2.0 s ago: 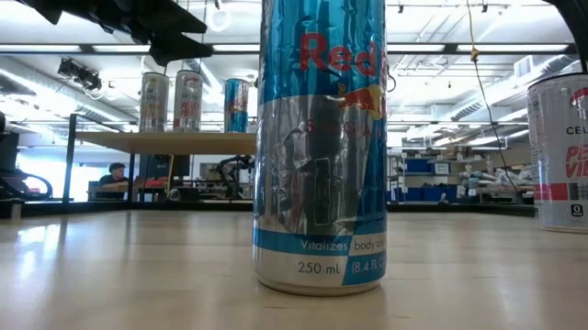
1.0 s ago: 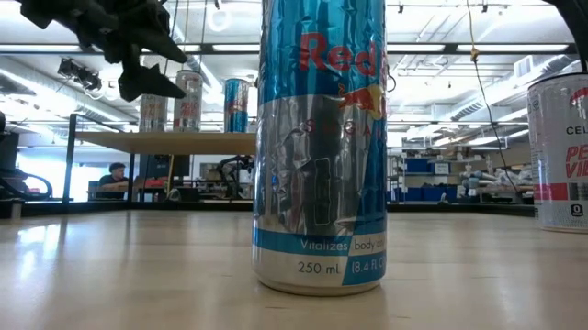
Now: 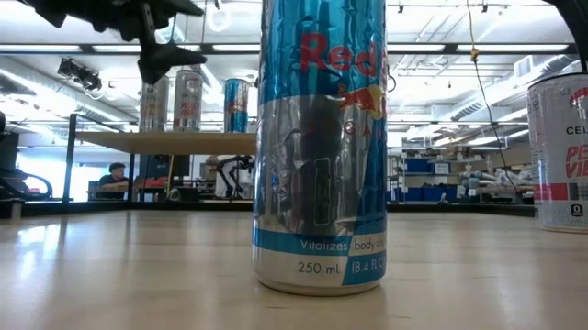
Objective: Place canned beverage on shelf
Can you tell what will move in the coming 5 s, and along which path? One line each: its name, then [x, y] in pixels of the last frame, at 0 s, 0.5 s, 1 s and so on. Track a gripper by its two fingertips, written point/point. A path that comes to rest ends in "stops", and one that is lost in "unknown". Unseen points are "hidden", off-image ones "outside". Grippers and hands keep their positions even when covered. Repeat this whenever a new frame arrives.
robot's left gripper: [204, 58]/[200, 14] outside outside outside [50, 25]/outside outside outside outside outside outside outside
robot's right gripper: outside/[312, 20] outside/[312, 20] outside/[313, 20] outside/[313, 20] outside/[314, 21] outside/[311, 15] outside/[307, 6] stops

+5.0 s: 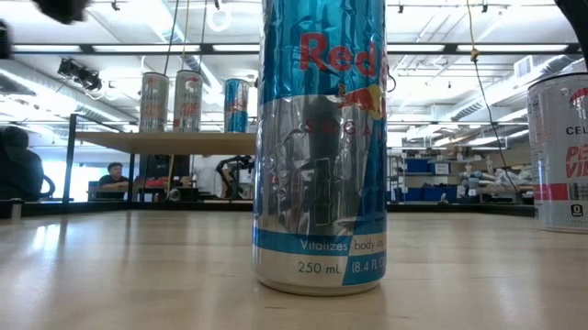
silver Diet Coke can: hidden hidden [106, 161] [105, 161] [103, 161] [101, 161] [96, 162] [87, 163] [88, 164] [86, 160] [84, 156]
robot's left gripper: outside [90, 125]/[84, 96] [125, 128]/[125, 100] [131, 128]/[117, 96] [124, 131]/[112, 104] [114, 143]/[101, 120] [108, 146]/[94, 125] [106, 148]/[94, 135] [111, 149]/[99, 138] [110, 149]/[101, 138] [117, 129]/[108, 113]

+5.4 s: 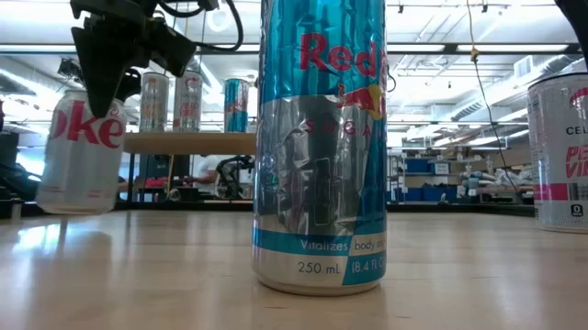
silver Diet Coke can: [83, 153] [118, 128] [152, 102] [187, 77] [194, 94] [197, 98] [200, 99] [203, 100] stops
robot's left gripper: [105, 129]/[100, 115] [131, 105]/[128, 82] [163, 74]/[168, 54] [184, 64]/[195, 50] [190, 78]/[200, 67] [194, 88]/[203, 77] [200, 89]/[207, 79] [206, 89]/[213, 79] stops
robot's right gripper: outside/[311, 9] outside/[312, 18] [300, 10]/[309, 34] [300, 10]/[309, 34] [299, 9]/[308, 33] [298, 9]/[308, 33] [298, 9]/[307, 33] [298, 9]/[307, 33] [298, 8]/[307, 33] [296, 7]/[305, 31] outside/[283, 10]

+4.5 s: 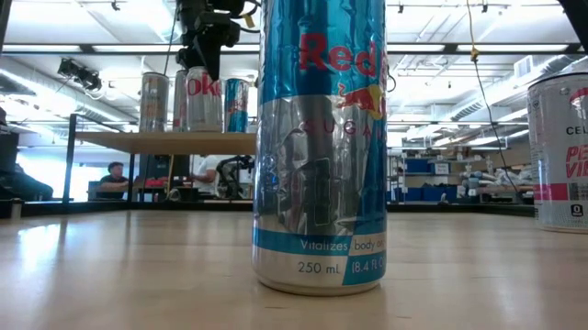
robot's left gripper: [204, 89]/[215, 79] [207, 89]/[217, 79] [206, 89]/[217, 80] [206, 88]/[217, 79] [208, 88]/[219, 77] [207, 88]/[220, 76] [207, 88]/[220, 76] [210, 67]/[223, 53] [200, 56]/[212, 40] [190, 31]/[202, 12] [178, 14]/outside
robot's right gripper: [296, 7]/[305, 31] outside/[283, 10] outside outside outside outside outside outside outside outside outside/[232, 5]

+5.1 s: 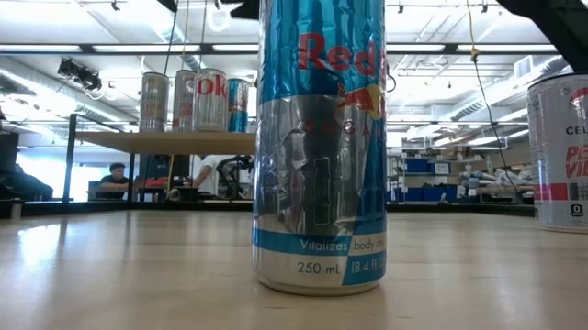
silver Diet Coke can: [210, 101] [210, 101] [210, 101] [212, 101] [212, 101] [213, 101] [219, 101] [224, 101] [232, 101] [243, 101] [251, 101]
robot's left gripper: [176, 11]/outside [167, 1]/outside stops
robot's right gripper: outside/[229, 13] [208, 47]/[217, 58] [205, 62]/[216, 73] [209, 65]/[220, 76] [210, 69]/[221, 79] [210, 69]/[220, 79] [213, 69]/[223, 80] [225, 70]/[235, 81] [233, 76]/[244, 86] [248, 75]/[259, 84] [256, 79]/[267, 87]

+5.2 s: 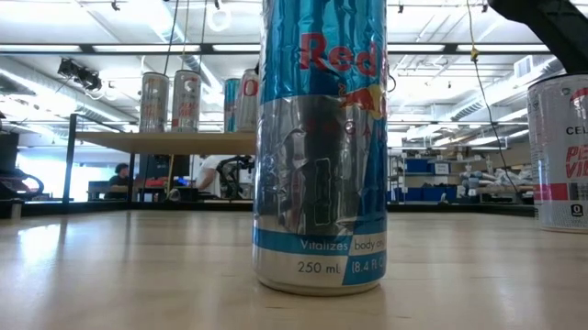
silver Diet Coke can: [254, 101] [250, 112] [248, 120] stops
robot's left gripper: [168, 1]/outside [168, 1]/outside [168, 2]/outside [171, 8]/outside [180, 59]/[188, 40] [177, 63]/[183, 44] [174, 64]/[180, 44] stops
robot's right gripper: [260, 78]/[271, 85] [270, 82]/[281, 88] [272, 68]/[282, 76] [279, 66]/[288, 74] [283, 65]/[290, 75] [267, 50]/[276, 64] [261, 40]/[269, 59] [253, 53]/[263, 75] [251, 92]/[264, 99] [254, 99]/[267, 102] [255, 111]/[270, 112]

